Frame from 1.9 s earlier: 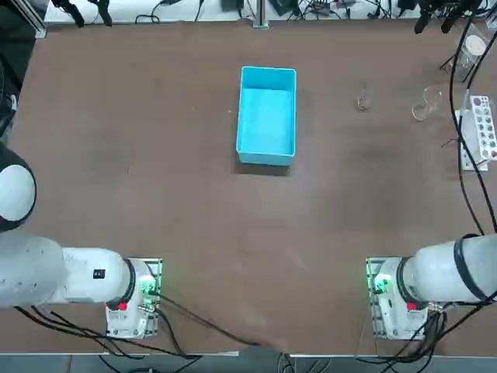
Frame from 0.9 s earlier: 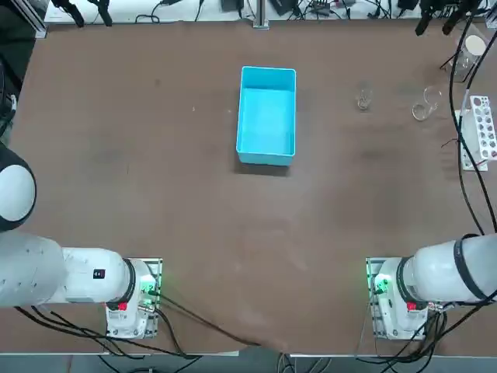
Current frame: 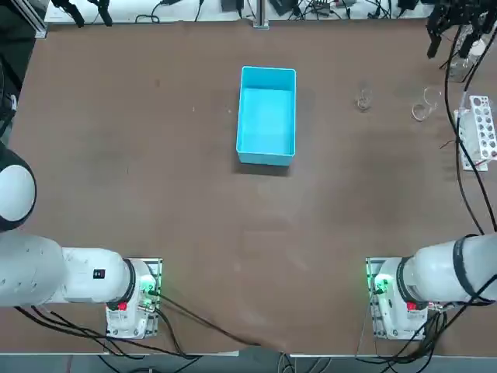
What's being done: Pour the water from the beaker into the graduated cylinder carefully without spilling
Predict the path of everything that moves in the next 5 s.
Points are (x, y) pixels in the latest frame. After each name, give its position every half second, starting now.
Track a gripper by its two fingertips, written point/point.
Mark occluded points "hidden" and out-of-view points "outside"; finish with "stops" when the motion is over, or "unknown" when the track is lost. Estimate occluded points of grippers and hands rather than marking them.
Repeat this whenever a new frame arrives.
right gripper: (430, 57)/(462, 57) (407, 67)/(437, 66) (384, 76)/(408, 78) (362, 77)/(375, 93) (359, 83)/(365, 106) (359, 84)/(363, 109) (360, 86)/(363, 111) (363, 88)/(365, 111) (364, 91)/(367, 109) (365, 90)/(368, 104) (383, 80)/(387, 94)

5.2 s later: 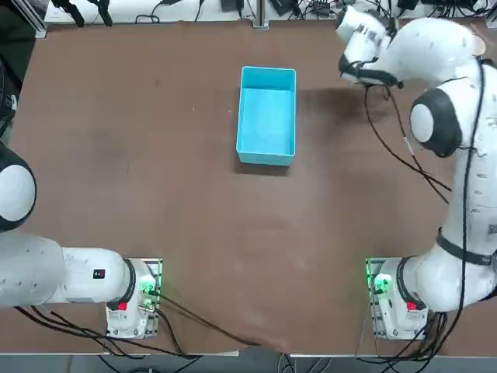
small clear glass beaker: hidden hidden (424, 86) (429, 89) (430, 91) (430, 91) (430, 91) (430, 91) (431, 91) (431, 90) (438, 85)
right gripper: (395, 74)/(399, 88) (417, 79)/(421, 93) (427, 84)/(431, 99) (430, 86)/(433, 102) (427, 86)/(433, 103) (425, 86)/(432, 103) (423, 86)/(432, 103) (423, 87)/(432, 103) (423, 87)/(431, 103) (422, 86)/(431, 103) (430, 81)/(440, 97)

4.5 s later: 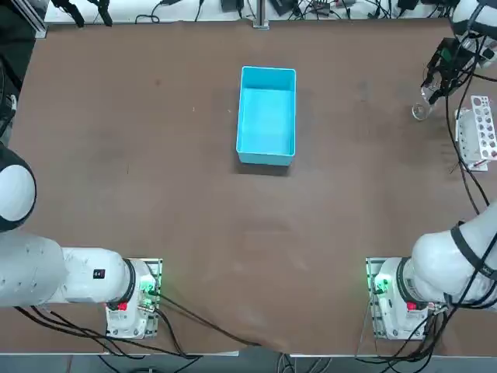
small clear glass beaker: (431, 90) (438, 85) (445, 79) (433, 75) (416, 78) hidden hidden hidden hidden hidden hidden
right gripper: (422, 86)/(431, 103) (430, 81)/(440, 97) (437, 75)/(448, 91) (428, 68)/(436, 83) (412, 77)/(417, 91) (393, 89)/(398, 103) (379, 96)/(383, 110) (370, 100)/(374, 114) (367, 101)/(370, 117) (362, 95)/(367, 117) (355, 86)/(360, 110)

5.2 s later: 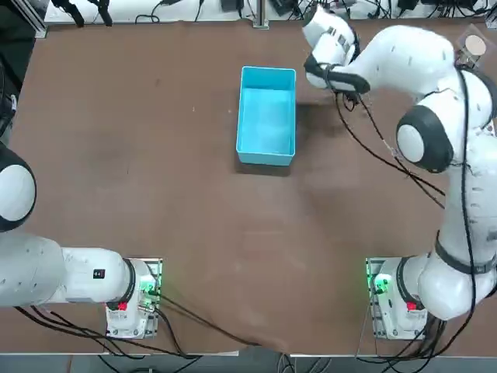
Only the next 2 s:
right gripper: (351, 81)/(357, 104) (354, 74)/(368, 89) (377, 58)/(400, 66) (410, 41)/(439, 49) (415, 37)/(443, 40)

